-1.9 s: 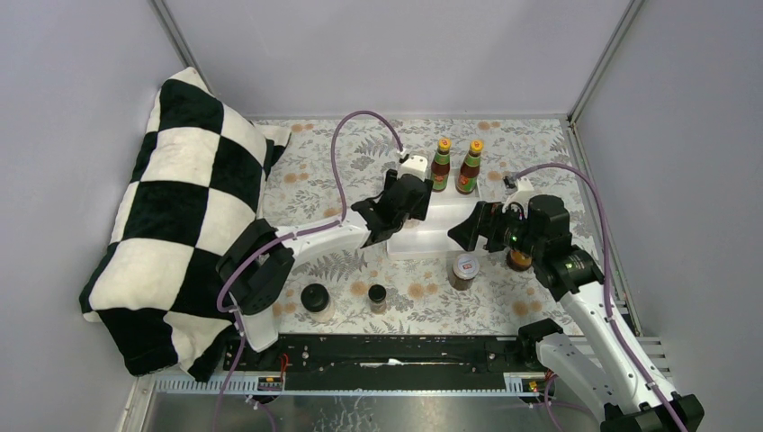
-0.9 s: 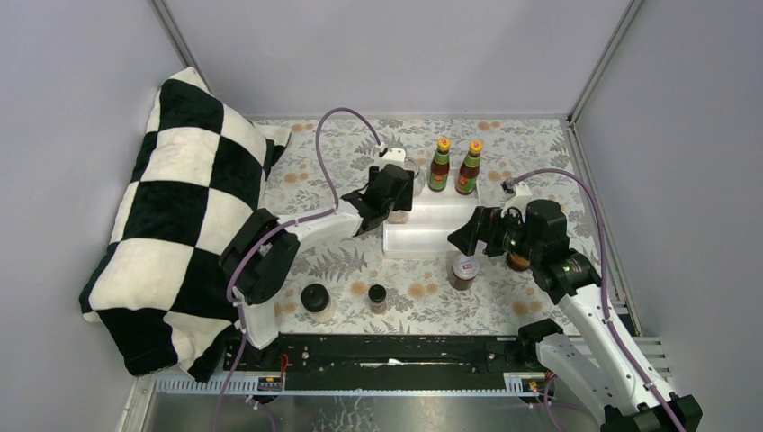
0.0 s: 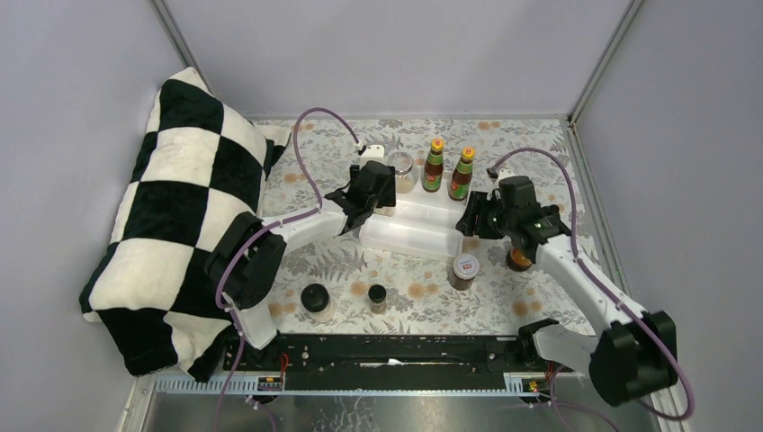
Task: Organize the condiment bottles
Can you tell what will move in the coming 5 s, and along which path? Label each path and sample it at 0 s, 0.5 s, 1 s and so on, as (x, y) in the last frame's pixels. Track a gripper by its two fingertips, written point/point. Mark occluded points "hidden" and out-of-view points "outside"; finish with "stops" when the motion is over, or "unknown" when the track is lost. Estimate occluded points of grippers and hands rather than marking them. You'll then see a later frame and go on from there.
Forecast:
yellow-capped sauce bottle: (433, 167) (433, 167) (432, 167) (425, 162) (419, 158) stops
yellow-capped sauce bottle: (461, 175) (461, 175) (459, 175) (453, 169) (447, 162) stops
clear glass jar: (402, 171) (402, 171) (401, 170) (395, 169) (389, 167) stops
robot's left gripper: (368, 189)/(391, 189) (368, 190)/(390, 190) (367, 190)/(389, 190) (365, 189)/(386, 189) (361, 188)/(383, 187) (354, 183)/(380, 182) (350, 183)/(380, 182) (353, 179)/(384, 179) (359, 172)/(391, 172) (351, 203)/(386, 204) (358, 241)/(395, 246)
robot's right gripper: (457, 226)/(473, 228) (462, 226)/(476, 228) (464, 215)/(468, 215) (461, 207)/(464, 208) (457, 200)/(459, 200) (450, 196)/(469, 199) (452, 199)/(479, 203) (454, 195)/(482, 200) (456, 198)/(484, 204) (458, 203)/(487, 207) (440, 234)/(471, 233)

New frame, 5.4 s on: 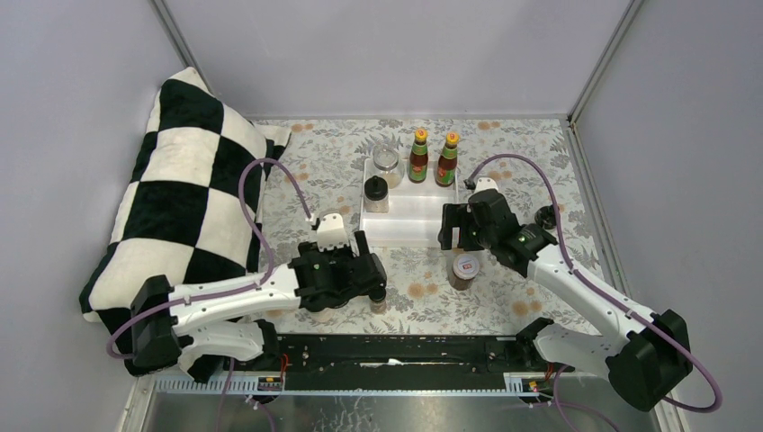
robot's left gripper: (326, 261)/(362, 254) (319, 278)/(355, 266) (339, 282)/(377, 271) (363, 267)/(404, 259) (291, 201)/(323, 191) (278, 195)/(306, 186) (278, 197)/(306, 189) (281, 199)/(309, 192) (280, 199)/(307, 192) (285, 199)/(318, 191) (299, 198)/(340, 190)
robot's right gripper: (439, 237)/(470, 236) (438, 241)/(470, 239) (438, 245)/(470, 242) (427, 250)/(457, 244) (365, 286)/(383, 259) (328, 328)/(333, 291) (301, 322)/(307, 286) (300, 317)/(305, 290) (297, 310)/(304, 285) (313, 293)/(322, 267) (342, 266)/(354, 238)

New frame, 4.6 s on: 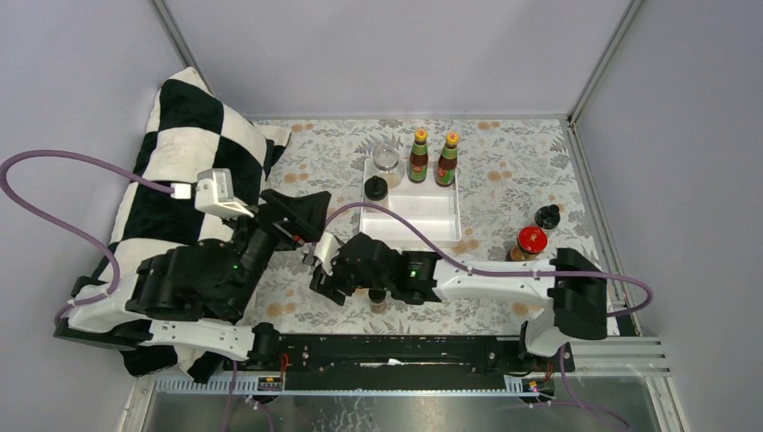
robot's left gripper: (289, 199)/(325, 192) (299, 197)/(340, 189) (304, 193)/(347, 186) (324, 199)/(363, 193) (325, 219)/(360, 213) (327, 218)/(361, 213) (328, 218)/(362, 214) (328, 218)/(361, 214) (333, 217)/(367, 214) (405, 228)/(439, 237) (481, 228)/(513, 247)
robot's right gripper: (315, 288)/(325, 261) (352, 252)/(365, 225) (399, 203)/(419, 184) (413, 183)/(433, 170) (400, 178)/(420, 166) (397, 178)/(416, 166) (400, 189)/(418, 178) (395, 190)/(419, 176) (415, 181)/(446, 168) (491, 173)/(533, 177) (540, 152)/(587, 163)

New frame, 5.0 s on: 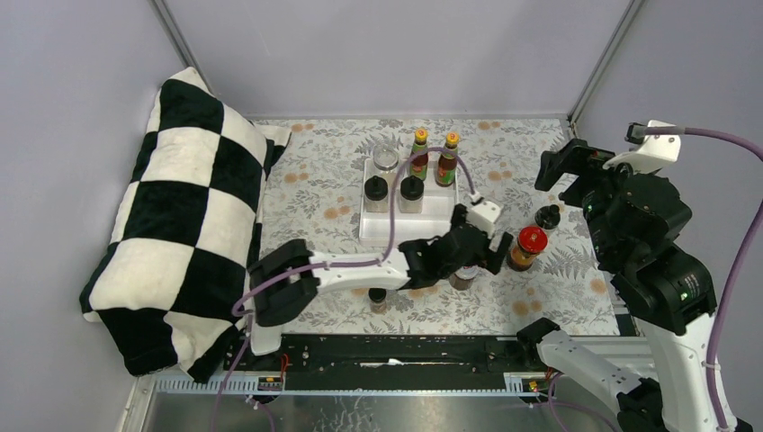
red-lidded sauce jar: (525, 249) (525, 249) (528, 249) (529, 248) (526, 249) (515, 247) (502, 232) (482, 213) (446, 205) (409, 208) (388, 214)
robot's left gripper: (475, 228)/(507, 247) (506, 227)/(535, 249) (521, 225)/(549, 247) (526, 225)/(552, 246) (528, 227)/(549, 244) (510, 228)/(531, 245) (500, 213)/(521, 231) (483, 186)/(506, 202) (440, 179)/(464, 192) (400, 186)/(424, 196) (380, 194)/(404, 201)
robot's right gripper: (542, 150)/(589, 161) (525, 173)/(571, 180) (534, 175)/(580, 182) (533, 179)/(579, 185) (531, 182)/(576, 187) (524, 184)/(569, 187) (520, 184)/(564, 186) (515, 186)/(559, 189) (509, 190)/(552, 193) (496, 193)/(536, 195) (491, 196)/(530, 198)

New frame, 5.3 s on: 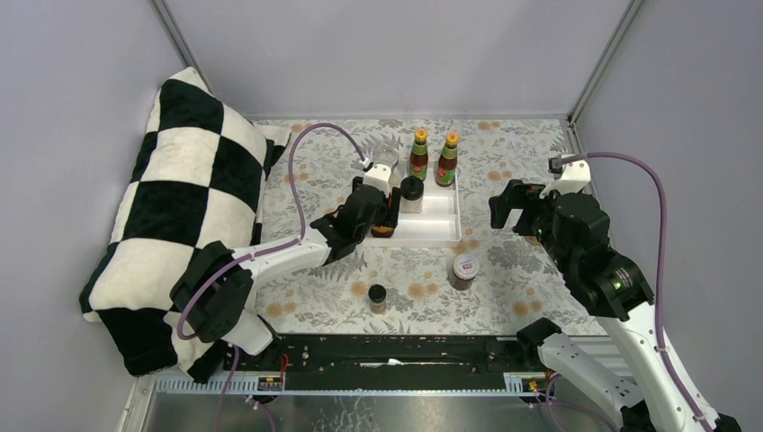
black-lidded shaker of brown spice: (542, 224) (542, 224) hidden hidden hidden hidden (542, 224) (541, 223) (539, 220) (529, 208) (505, 176)
robot's left gripper: (375, 197)/(399, 204) (371, 200)/(396, 205) (368, 195)/(399, 199) (356, 183)/(390, 184) (352, 185)/(387, 186) (351, 185)/(386, 186) (354, 186)/(388, 188) stops
robot's right gripper: (490, 197)/(529, 199) (484, 202)/(523, 204) (487, 208)/(525, 214) (501, 212)/(538, 223) (532, 223)/(564, 243) (527, 222)/(557, 242) (528, 221)/(556, 241) (533, 212)/(559, 232) (536, 214)/(556, 229) (525, 201)/(548, 215) (501, 164)/(527, 175)

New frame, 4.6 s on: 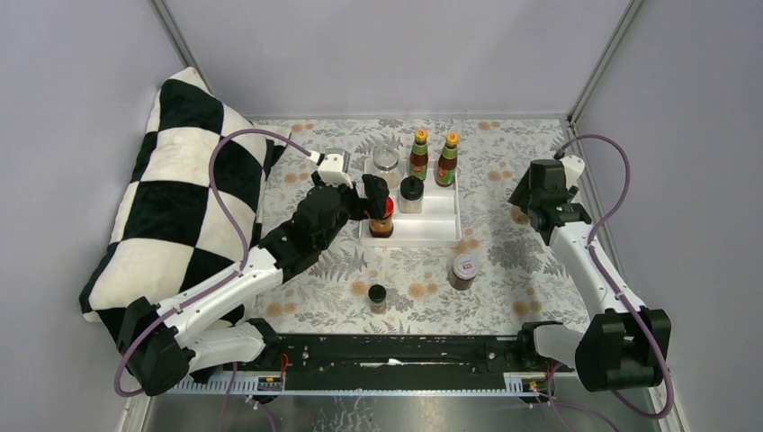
black-lidded shaker of brown spice: (527, 205) (500, 170) (465, 161) (449, 182) (445, 190) (440, 195) stops
robot's right gripper: (521, 196)/(545, 209) (493, 159)/(520, 168) (453, 154)/(480, 157) (441, 177)/(467, 178) (434, 191)/(459, 190) (429, 187)/(453, 187) (430, 186)/(453, 186) (431, 184)/(455, 183) (432, 188)/(456, 187) (434, 193)/(458, 192) (426, 195)/(457, 192)

